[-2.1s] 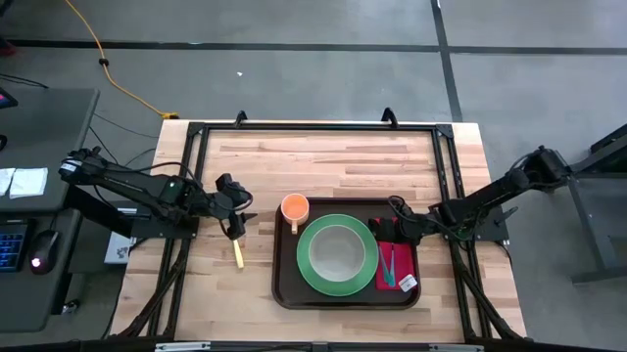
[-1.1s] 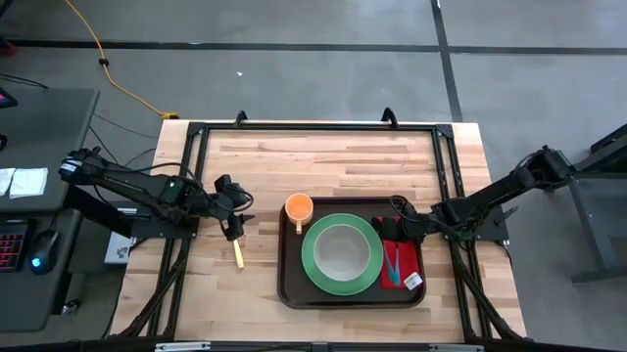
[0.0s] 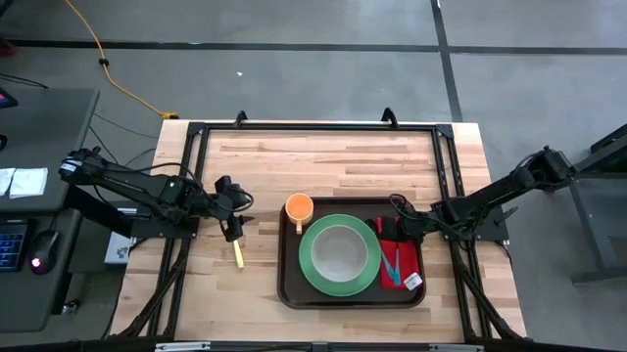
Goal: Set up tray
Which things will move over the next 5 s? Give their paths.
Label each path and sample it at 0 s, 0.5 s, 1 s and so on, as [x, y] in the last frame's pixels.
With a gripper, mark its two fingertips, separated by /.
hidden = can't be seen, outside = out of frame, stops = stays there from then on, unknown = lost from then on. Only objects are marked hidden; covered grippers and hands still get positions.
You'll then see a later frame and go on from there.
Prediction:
robot's right gripper: [377, 238]/[380, 239] [376, 237]/[379, 238] [374, 217]/[377, 217] [370, 208]/[372, 206] [377, 211]/[377, 210] [377, 215]/[376, 212] [375, 218]/[374, 213] [373, 219]/[373, 215] stops

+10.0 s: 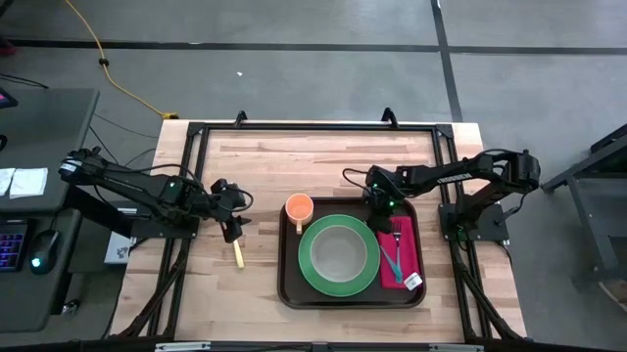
robot's right gripper: [368, 223]/[368, 223] [369, 218]/[369, 218] [373, 213]/[373, 213] [371, 213]/[372, 210] [369, 219]/[371, 211] [369, 220]/[371, 214] [368, 221]/[369, 216] stops

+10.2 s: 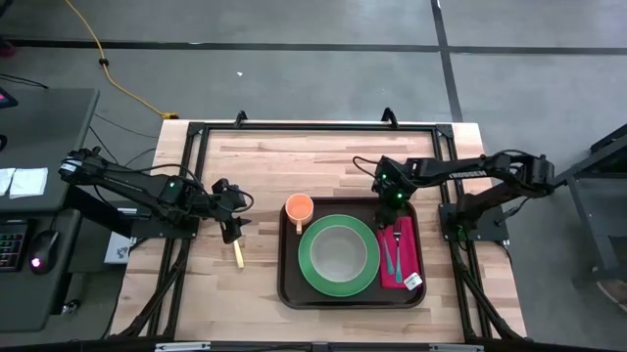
robot's right gripper: [378, 217]/[378, 217] [380, 218]/[380, 218] [382, 220]/[382, 220] [387, 223]/[387, 223] [383, 222]/[383, 222] [383, 225]/[383, 225] [383, 223]/[383, 223] [381, 223]/[381, 223] [381, 224]/[381, 224] [380, 226]/[382, 225] [382, 229]/[384, 227]

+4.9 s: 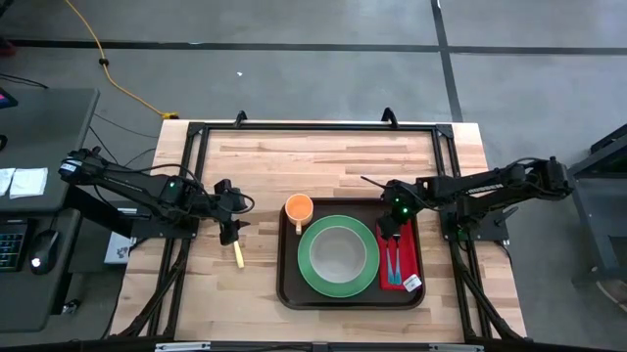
robot's left gripper: [247, 207]/[250, 224] [247, 207]/[250, 224] [248, 207]/[250, 224] [247, 209]/[249, 226] [243, 218]/[246, 234] [240, 221]/[247, 233] [225, 221]/[236, 231] [224, 222]/[236, 233] [230, 221]/[242, 231] [231, 226]/[243, 235] [227, 233]/[243, 237]
robot's right gripper: [381, 229]/[383, 226] [382, 230]/[385, 227] [385, 226]/[388, 224] [384, 209]/[386, 208] [380, 204]/[382, 202] [381, 200]/[383, 197] [380, 191]/[382, 188] stops

